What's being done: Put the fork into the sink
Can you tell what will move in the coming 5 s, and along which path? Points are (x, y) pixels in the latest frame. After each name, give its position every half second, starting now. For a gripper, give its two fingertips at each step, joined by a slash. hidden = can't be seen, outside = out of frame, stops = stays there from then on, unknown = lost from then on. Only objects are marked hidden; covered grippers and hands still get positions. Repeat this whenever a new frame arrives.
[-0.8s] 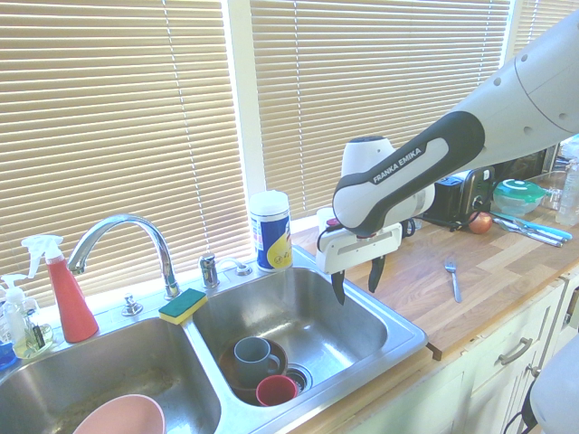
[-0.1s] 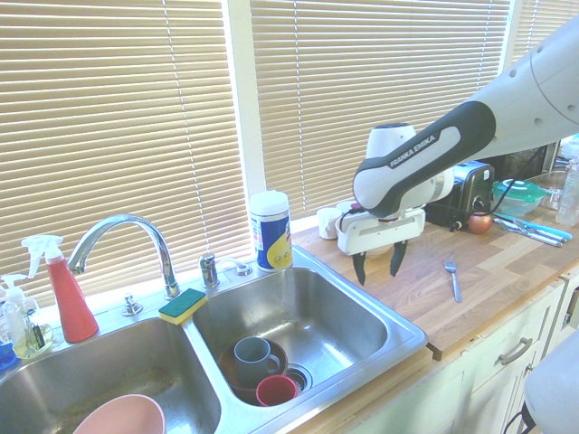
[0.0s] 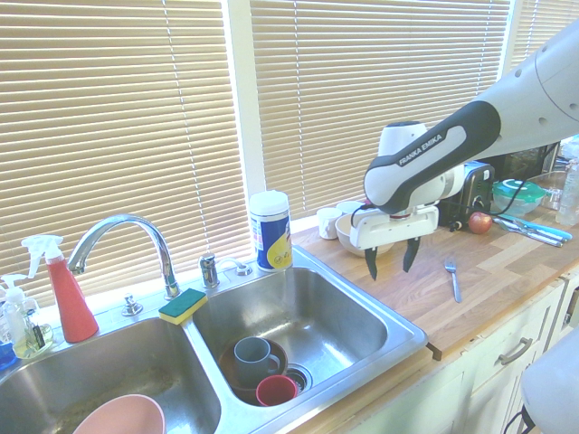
metal fork: (453, 281) (453, 281) (453, 281) (453, 281) (452, 281) (446, 271) (430, 237) (354, 269) (309, 315) (302, 352) (303, 362)
robot gripper: (375, 279)/(405, 272) (405, 276)/(438, 274) (432, 273)/(466, 275) (437, 275)/(462, 277) (442, 278)/(454, 278) (444, 269)/(447, 269) (427, 234)/(431, 233) (348, 262)/(352, 262) (302, 308)/(305, 307) (295, 346)/(299, 344) (294, 356)/(300, 353)

